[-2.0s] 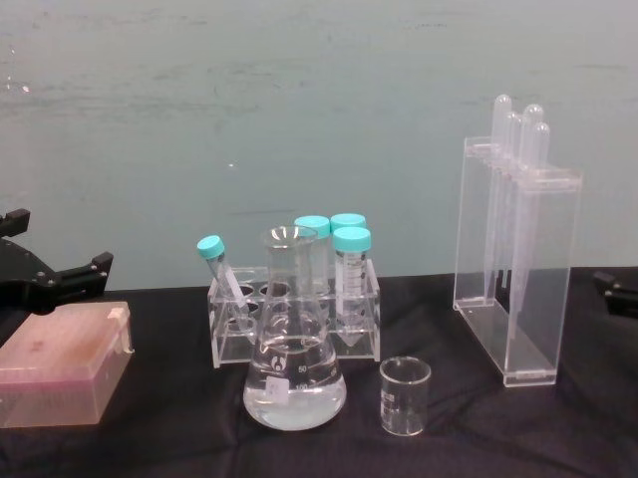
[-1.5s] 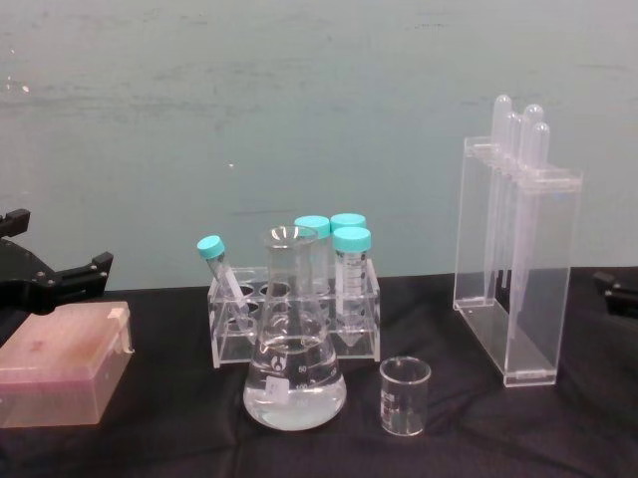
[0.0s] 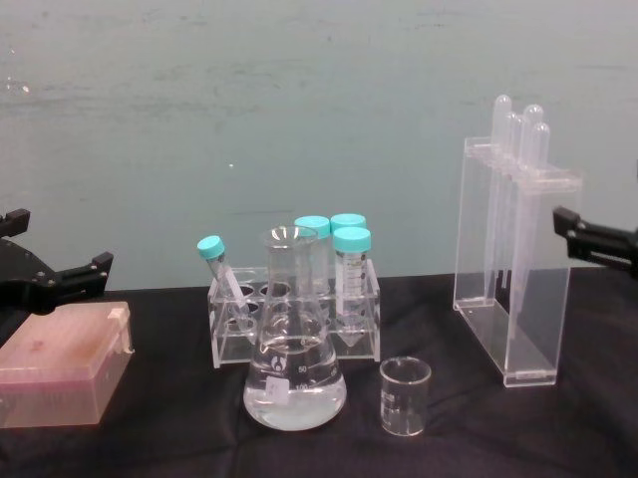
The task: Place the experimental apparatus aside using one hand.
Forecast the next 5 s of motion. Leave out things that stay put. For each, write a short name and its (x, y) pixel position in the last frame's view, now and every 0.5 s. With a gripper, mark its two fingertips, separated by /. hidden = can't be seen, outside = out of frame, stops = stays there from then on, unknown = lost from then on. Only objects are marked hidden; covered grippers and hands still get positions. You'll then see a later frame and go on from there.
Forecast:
robot's right gripper: (562, 219)/outside (532, 160)/(622, 120) (494, 120)/(589, 94) (510, 132)/(606, 111) (511, 159)/(605, 141) (507, 168)/(598, 153) (495, 171)/(583, 158) (487, 168)/(576, 156) (486, 168)/(575, 157) (486, 168)/(576, 157) (483, 170)/(571, 160)

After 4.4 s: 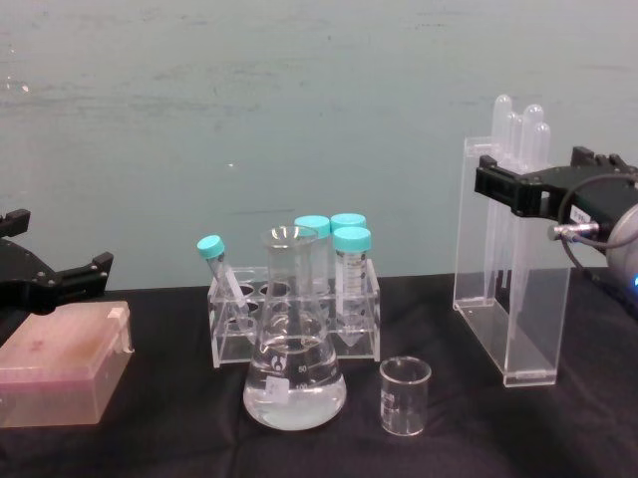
robot's right gripper: (487, 168)/(576, 157) (484, 170)/(572, 160) (480, 172)/(567, 162) (478, 173)/(565, 163) (474, 175)/(559, 164) (476, 172)/(561, 161) (473, 170)/(558, 158) (475, 171)/(559, 159) stops

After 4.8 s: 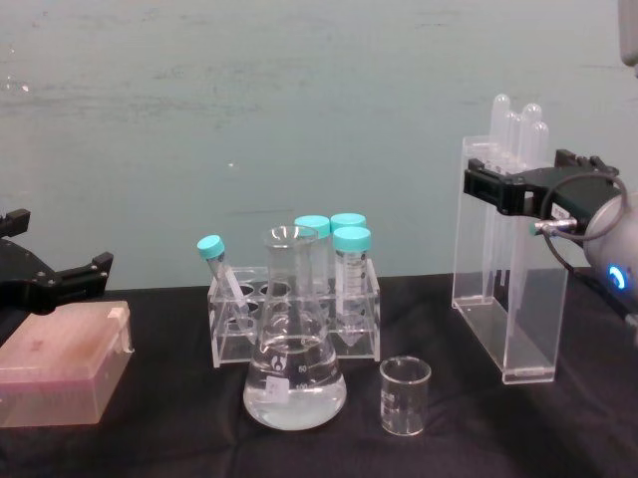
clear acrylic pipette rack with droppers: (512, 245) (506, 245) (505, 245) (512, 244) (519, 237) (526, 224) (536, 214) (561, 209) (591, 205) (609, 204) (621, 205)
robot's right gripper: (475, 170)/(560, 159) (489, 167)/(544, 160) (491, 167)/(542, 160) (494, 167)/(545, 161) (511, 164)/(563, 161) (515, 141)/(567, 138) (522, 131)/(574, 127) (545, 127)/(597, 122) (582, 123)/(634, 118) (613, 124)/outside outside

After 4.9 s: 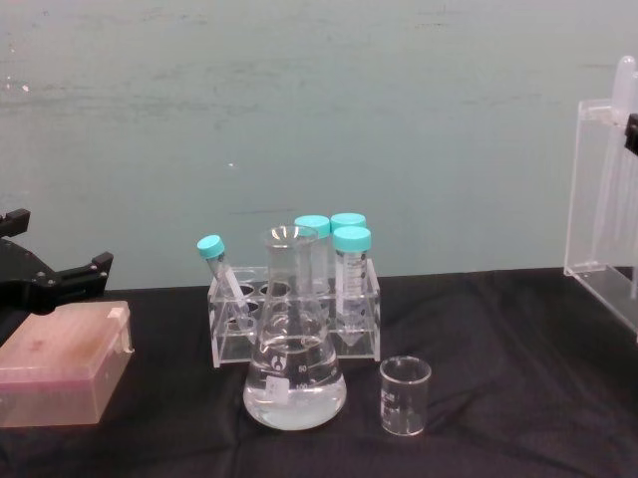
clear acrylic pipette rack with droppers: (620, 204) (625, 209) (626, 215) (626, 222) (626, 229) (627, 230) stops
robot's right gripper: (636, 124)/outside outside outside outside outside outside outside outside outside outside outside

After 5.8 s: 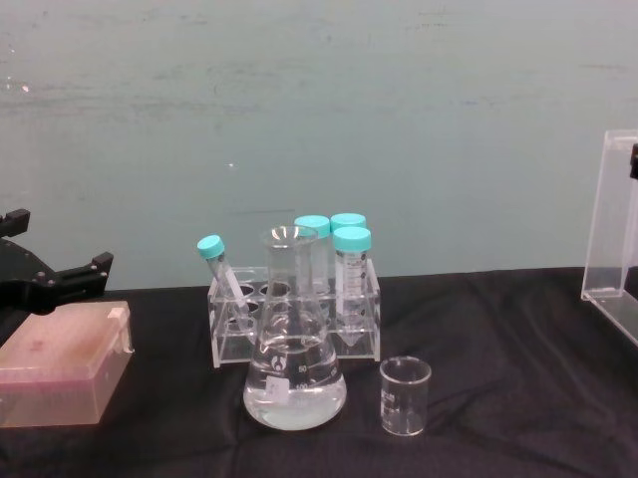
robot's right gripper: outside outside outside (622, 69)/outside (555, 70)/(636, 47) (501, 123)/(576, 94) (478, 183)/(543, 150) (474, 249)/(530, 211) (460, 290)/(509, 247) (438, 308)/(484, 262) (430, 299)/(477, 257)

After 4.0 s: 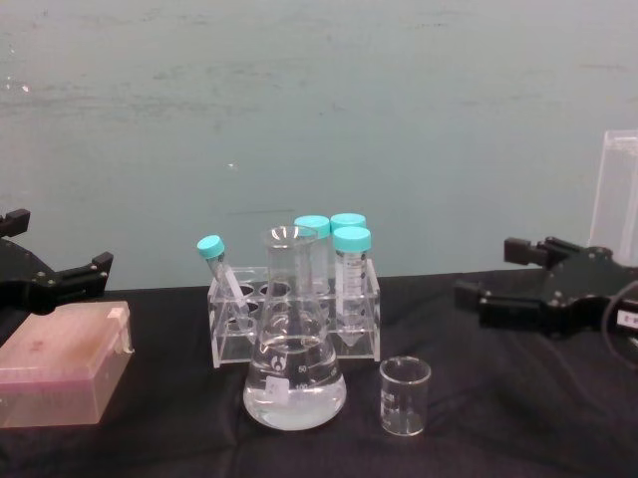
robot's right gripper: (460, 290)/(509, 247) (438, 308)/(484, 262) (430, 299)/(477, 257) (430, 300)/(476, 257) (430, 301)/(476, 258) (424, 302)/(468, 258) (407, 318)/(446, 264) (389, 342)/(423, 282) (384, 362)/(415, 301) (379, 374)/(408, 313) (375, 385)/(404, 326)

